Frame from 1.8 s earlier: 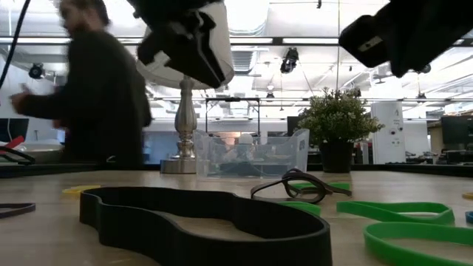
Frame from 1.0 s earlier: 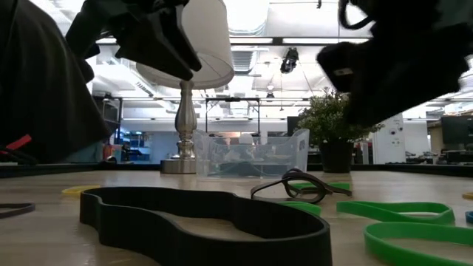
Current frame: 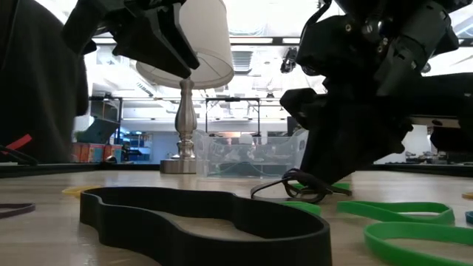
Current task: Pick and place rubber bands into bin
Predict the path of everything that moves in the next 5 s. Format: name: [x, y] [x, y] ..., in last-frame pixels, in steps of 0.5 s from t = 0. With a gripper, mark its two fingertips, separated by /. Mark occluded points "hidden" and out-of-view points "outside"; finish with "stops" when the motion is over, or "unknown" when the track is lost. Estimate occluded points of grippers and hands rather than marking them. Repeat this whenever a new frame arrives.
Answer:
thin dark rubber band: [313, 185] [310, 178] [281, 109] [262, 103] [262, 126] [260, 160] [260, 168] stops
robot's left gripper: [195, 64]/[188, 72] [193, 66]/[187, 73] [191, 66]/[184, 73] [190, 65]/[183, 72] [187, 63]/[179, 70] [186, 62]/[178, 69] [167, 73]/[150, 73] [169, 113]/[142, 112] [182, 161]/[155, 163] [176, 175]/[147, 177] [169, 190]/[143, 191]
robot's right gripper: [309, 188]/[301, 184] [295, 155]/[295, 155] [273, 67]/[273, 67] [251, 66]/[251, 66] [252, 89]/[252, 89] [261, 113]/[261, 111] [270, 120]/[268, 117] [292, 105]/[287, 106] [325, 66]/[318, 69] [336, 57]/[328, 60] [336, 58]/[329, 61]

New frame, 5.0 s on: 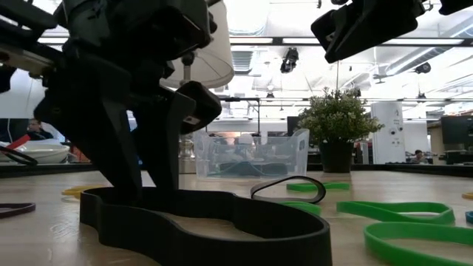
wide black rubber band: [205, 225] [206, 225] [210, 192] [214, 160] [217, 124] [224, 88] [240, 111] [242, 135] [245, 143] [236, 154] [242, 163]
twisted green rubber band: [278, 209] [278, 209] [272, 207] [266, 205] [261, 203] stops
robot's left gripper: [169, 190]/[143, 191] [159, 193]/[156, 193] [162, 195]/[161, 195] [206, 149]/[206, 149] [219, 67]/[219, 67] [224, 43]/[224, 43] [237, 72]/[237, 72] [239, 101]/[239, 101] [239, 101]/[240, 107] [240, 110]/[239, 114] [222, 93]/[220, 97]
robot's right gripper: [336, 58]/[329, 61] [336, 58]/[329, 61] [337, 58]/[329, 61] [337, 59]/[329, 62] [337, 60]/[330, 62] [337, 60]/[330, 63] [338, 61]/[331, 64] [339, 62]/[332, 65] [340, 64]/[332, 67] [340, 66]/[333, 68] [336, 75]/[328, 77]

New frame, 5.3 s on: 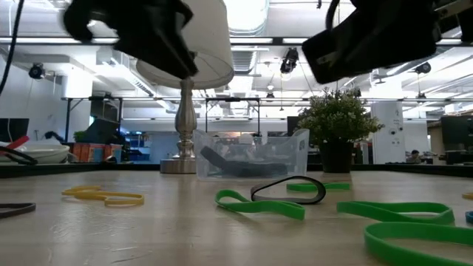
small black rubber band: [288, 190] [288, 190] [288, 190] [288, 190] [289, 192] [282, 172] [270, 137] [258, 103] [252, 101] [251, 122] [254, 142]
robot's left gripper: [195, 72]/[190, 74] [156, 42]/[145, 42] stops
robot's right gripper: [343, 72]/[331, 75] [312, 140]/[299, 142] [307, 166]/[281, 168] [304, 172]/[278, 173] [306, 175]/[280, 176] [299, 201]/[274, 197] [293, 192]/[292, 191] [263, 93]/[263, 93] [248, 114]/[248, 114] [251, 128]/[251, 128] [255, 132]/[255, 130]

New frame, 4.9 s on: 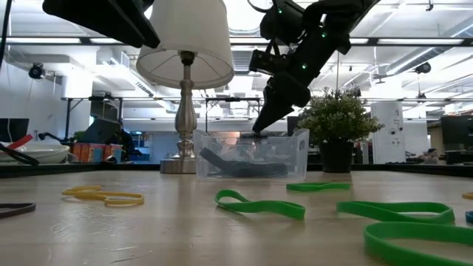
small black rubber band: [253, 140] [255, 151] [256, 163] stops
yellow rubber band: [103, 195] [103, 195] [103, 195] [103, 195] [105, 195] [107, 195] [109, 196] [109, 196] [113, 177] [147, 132] [201, 106]
robot's left gripper: [155, 42]/[144, 41] [146, 67]/[135, 68] [107, 119]/[91, 120] [93, 137]/[72, 139] [93, 182]/[71, 189] [90, 193]/[71, 197] [83, 219]/[62, 227] [68, 227]/[67, 227] [97, 168]/[97, 168] [145, 109]/[145, 109] [203, 83]/[203, 83]
robot's right gripper: [254, 131]/[254, 130] [266, 131]/[263, 131] [292, 76]/[277, 83] [362, 15]/[328, 28] [383, 4]/[346, 17] [382, 5]/[347, 18] [389, 29]/[354, 40] [391, 35]/[358, 46] [389, 35]/[359, 45] [387, 42]/[363, 51] [388, 46]/[367, 54]

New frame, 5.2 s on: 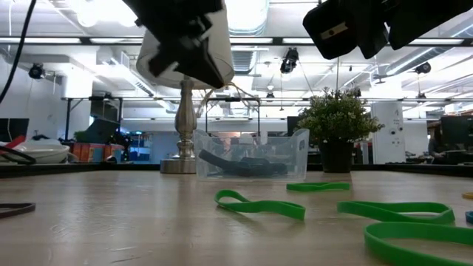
yellow rubber band: [224, 100] [232, 114] [240, 137] [248, 161] [250, 166] stops
green rubber band: [318, 187] [318, 187] [318, 187] [318, 187] [318, 187] [318, 187] [319, 186] [318, 187] [318, 188] [319, 179] [305, 139]
robot's left gripper: [219, 82]/[219, 82] [233, 96]/[233, 96] [235, 96]/[235, 96] [228, 100]/[227, 103] [209, 107]/[206, 109] [141, 73]/[130, 70] [108, 37]/[90, 32] [103, 35]/[84, 30] stops
robot's right gripper: [389, 47]/[368, 55] [389, 49]/[371, 55] [389, 49]/[371, 55] [391, 59]/[373, 66] [352, 153]/[339, 153] [328, 175]/[321, 172] [332, 196]/[326, 194] [338, 195]/[332, 193] [345, 197]/[342, 196] [340, 189]/[340, 189] [306, 121]/[306, 121]

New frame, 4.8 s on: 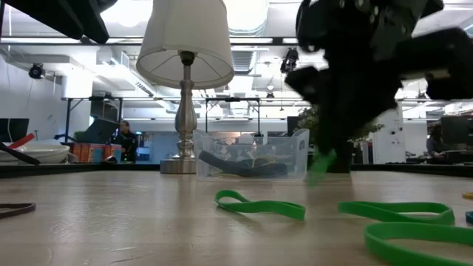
green rubber band: [321, 166] [282, 98] [259, 111] [268, 129] [274, 170] stops
robot's left gripper: [104, 37]/[85, 33] [104, 38]/[85, 33] [106, 38]/[88, 34] [105, 42]/[87, 39] [104, 44]/[86, 41] [78, 99]/[57, 97] [33, 177]/outside [40, 193]/[10, 200] [39, 203]/[7, 210] [24, 248]/[3, 256] [29, 238]/[29, 238]
robot's right gripper: [322, 151]/[322, 151] [281, 87]/[281, 87] [264, 103]/[264, 103] [266, 117]/[266, 117] [267, 118]/[266, 117] [284, 116]/[279, 118] [295, 87]/[288, 90] [311, 70]/[302, 73] [314, 69]/[304, 72] stops

